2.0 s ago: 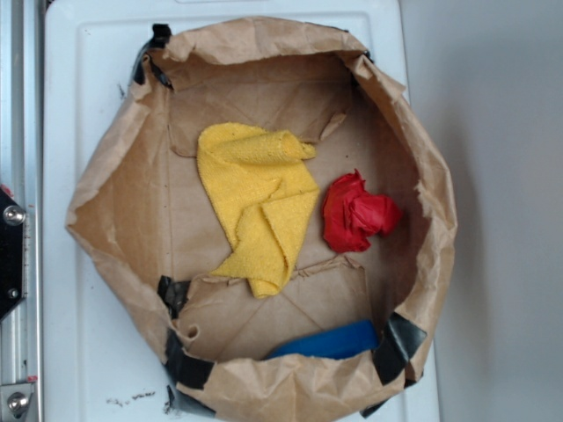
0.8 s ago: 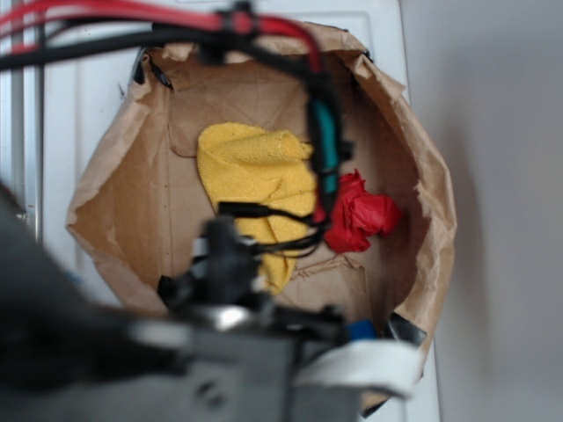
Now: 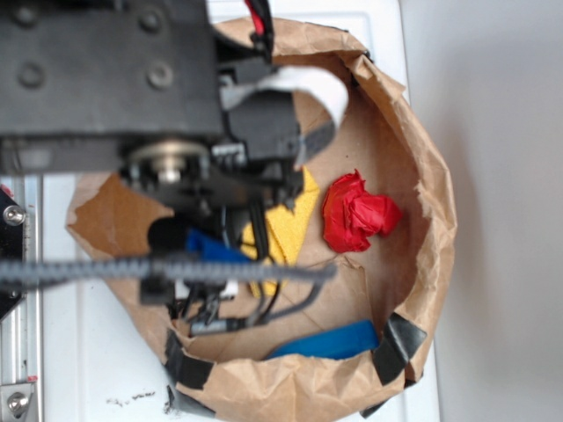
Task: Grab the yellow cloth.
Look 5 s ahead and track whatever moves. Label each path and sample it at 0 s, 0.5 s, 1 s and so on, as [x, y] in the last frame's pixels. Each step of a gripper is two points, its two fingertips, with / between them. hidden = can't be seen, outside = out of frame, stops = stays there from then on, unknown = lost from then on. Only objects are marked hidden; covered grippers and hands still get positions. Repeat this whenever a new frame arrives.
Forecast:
blue plastic bottle: [312, 353] [312, 353] [312, 353] [312, 353] [312, 353] [310, 347] [300, 321] stops
black robot gripper: [211, 277]/[216, 141] [210, 281]/[214, 144] [230, 278]/[233, 145] [244, 271]/[245, 151] [257, 265]/[257, 158] [272, 261]/[272, 163] [283, 255]/[290, 165] [286, 241]/[296, 195] [289, 227]/[292, 209] [296, 222]/[296, 202] [289, 233]/[289, 209]

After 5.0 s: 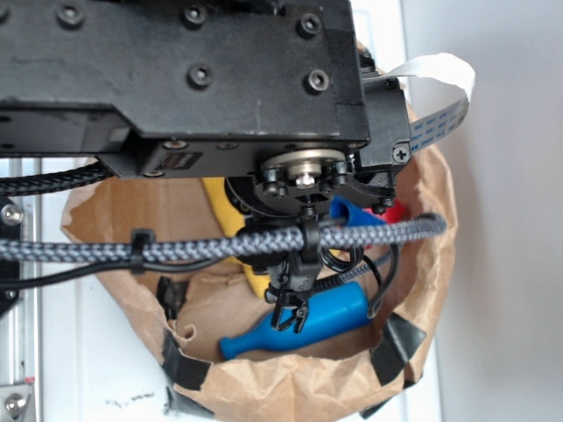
black robot gripper: [289, 233]/[289, 209] [279, 260]/[276, 184] [264, 262]/[262, 158] [265, 243]/[262, 138] [289, 228]/[281, 132] [299, 216]/[290, 138] [283, 190]/[281, 167] [287, 190]/[284, 169] [290, 183]/[289, 153] [285, 195]/[282, 111] [278, 191]/[274, 105]

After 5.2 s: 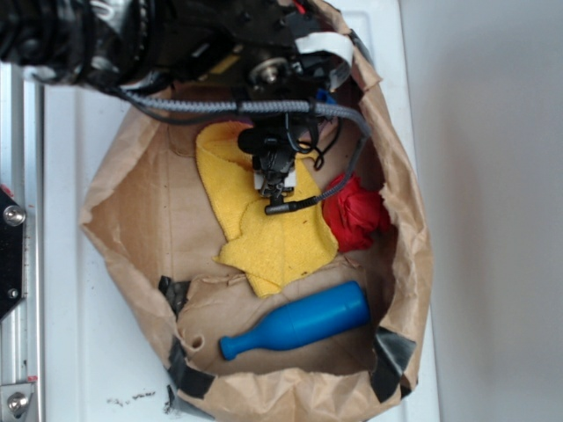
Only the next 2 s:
yellow cloth: [264, 205] [264, 205] [260, 205] [227, 188] [153, 139]
black robot gripper: [274, 190]/[271, 102] [271, 176]/[268, 129] [263, 164]/[262, 145] [233, 162]/[233, 141] [179, 158]/[179, 134]

